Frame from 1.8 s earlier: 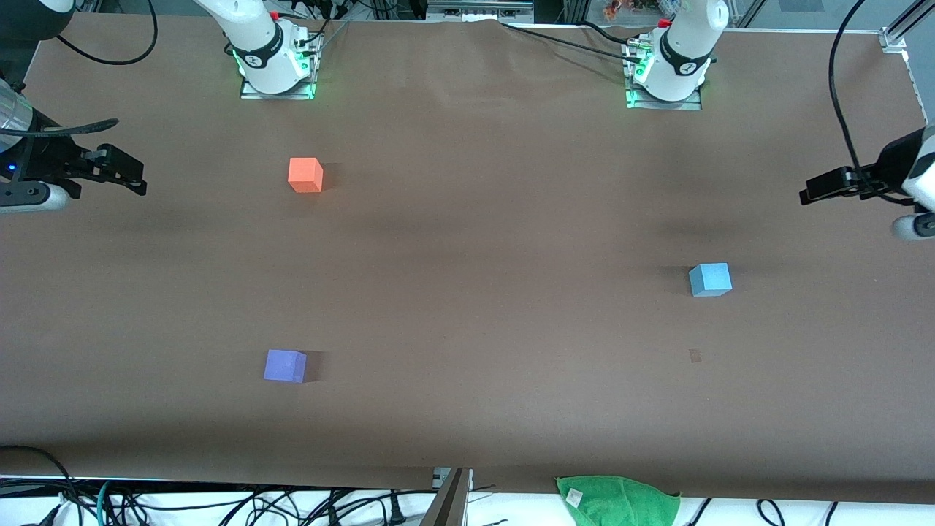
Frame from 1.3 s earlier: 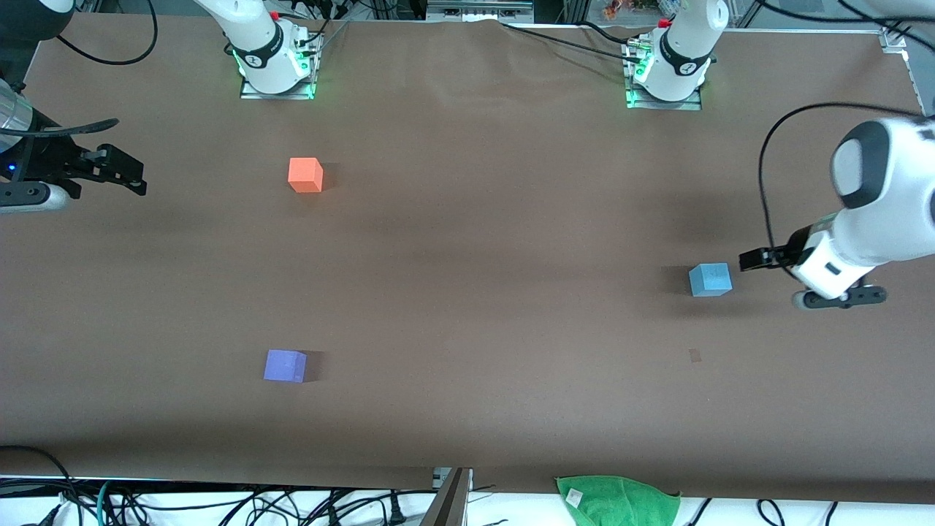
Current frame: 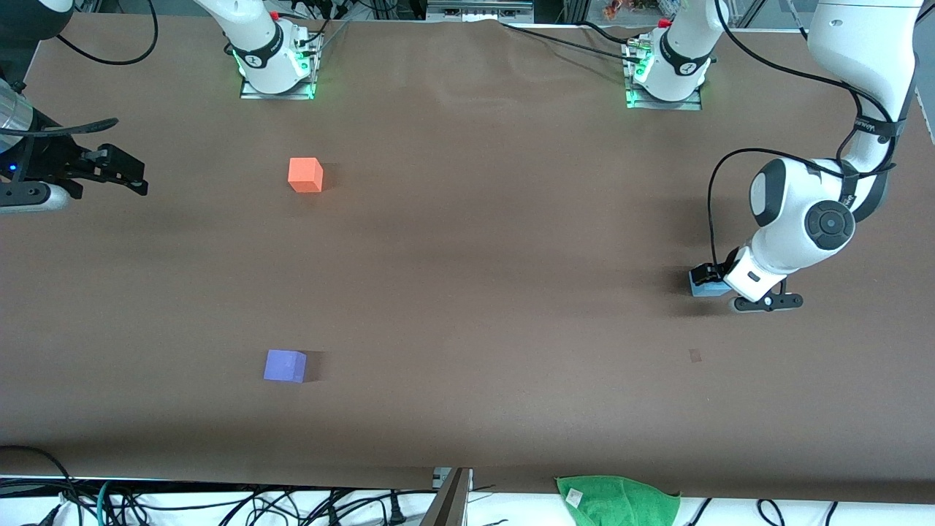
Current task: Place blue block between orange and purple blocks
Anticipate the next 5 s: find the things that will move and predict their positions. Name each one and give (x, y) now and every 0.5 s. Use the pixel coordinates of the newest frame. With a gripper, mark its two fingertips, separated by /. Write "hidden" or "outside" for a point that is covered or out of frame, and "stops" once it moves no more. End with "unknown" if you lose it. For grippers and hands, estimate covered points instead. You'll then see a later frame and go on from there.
light blue block: (710, 279) (710, 279) (710, 279) (710, 279) (711, 282) (687, 286) hidden hidden hidden (438, 252) (441, 260)
robot's left gripper: (698, 282)/(737, 279) (695, 284)/(733, 281) (694, 284)/(732, 281) (695, 285)/(733, 283) (702, 287)/(725, 287) (685, 287)/(710, 291) (587, 273)/(612, 279) (457, 253)/(481, 254) (424, 244)/(447, 241) (427, 253)/(451, 249) (427, 263)/(467, 261)
robot's right gripper: (84, 193)/(143, 190) (84, 193)/(143, 190) (84, 193)/(143, 190) (84, 193)/(143, 190) (84, 193)/(143, 190) (83, 193)/(143, 190) (84, 194)/(143, 191) (85, 194)/(144, 191) (90, 200)/(148, 197) (99, 207)/(156, 204) (102, 208)/(158, 205)

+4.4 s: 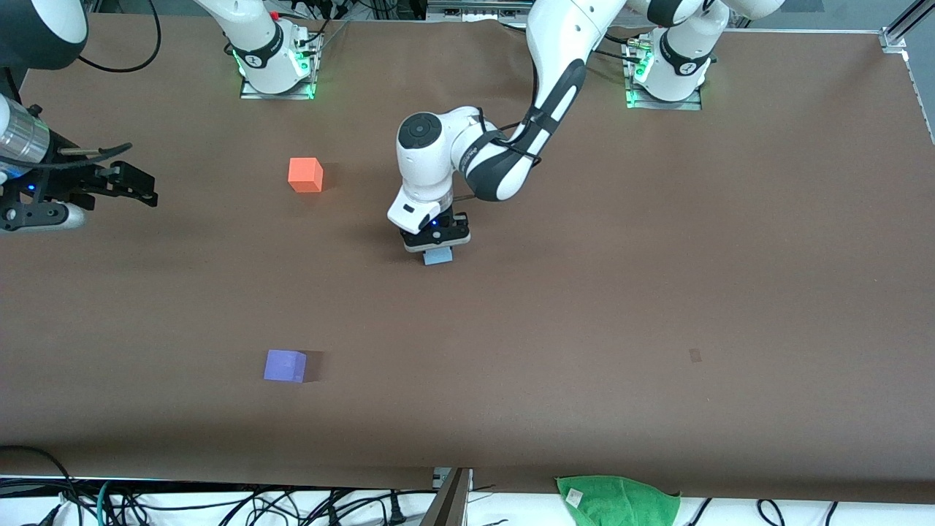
light blue block: (437, 248) (441, 260) hidden (441, 260) (441, 260) (441, 260) (441, 260) hidden hidden hidden (302, 276)
robot's left gripper: (425, 249)/(447, 245) (424, 258)/(463, 255) (454, 270)/(496, 267) (551, 250)/(601, 250) (665, 213)/(721, 219) (738, 194)/(792, 195) (765, 180)/(820, 179) (787, 183)/(844, 180) (794, 198)/(851, 195) stops
robot's right gripper: (96, 204)/(153, 201) (101, 208)/(157, 205) (116, 214)/(171, 210) (207, 235)/(258, 222) (318, 252)/(360, 232) (381, 258)/(417, 234) (420, 259)/(450, 234) (422, 262)/(452, 237) (430, 264)/(458, 240) (423, 270)/(443, 255) (305, 275)/(331, 267)

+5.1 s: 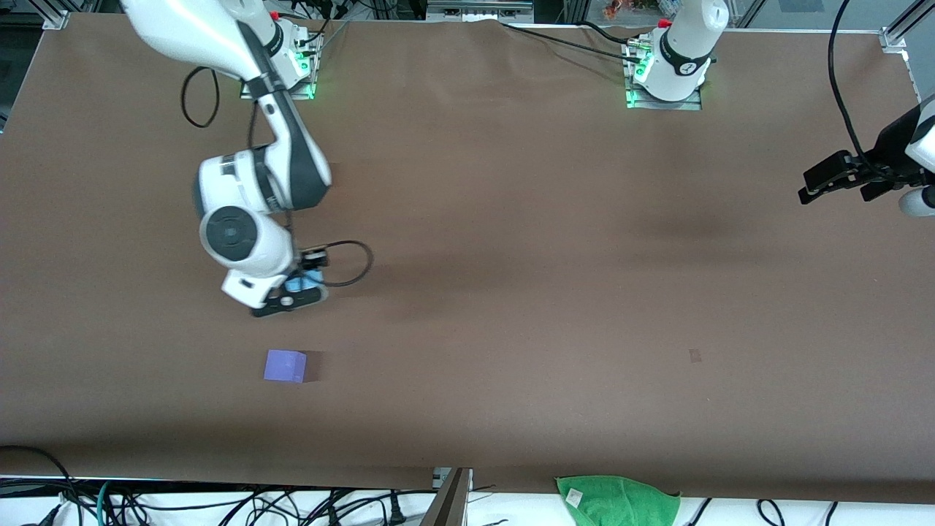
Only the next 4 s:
robot's right gripper: (285, 274)/(312, 268) (263, 271)/(288, 269) (282, 267)/(305, 266) (257, 276)/(296, 275) (200, 254)/(249, 251) (144, 224)/(200, 223) (99, 191)/(157, 190) (83, 167)/(142, 167) (90, 168)/(147, 168)

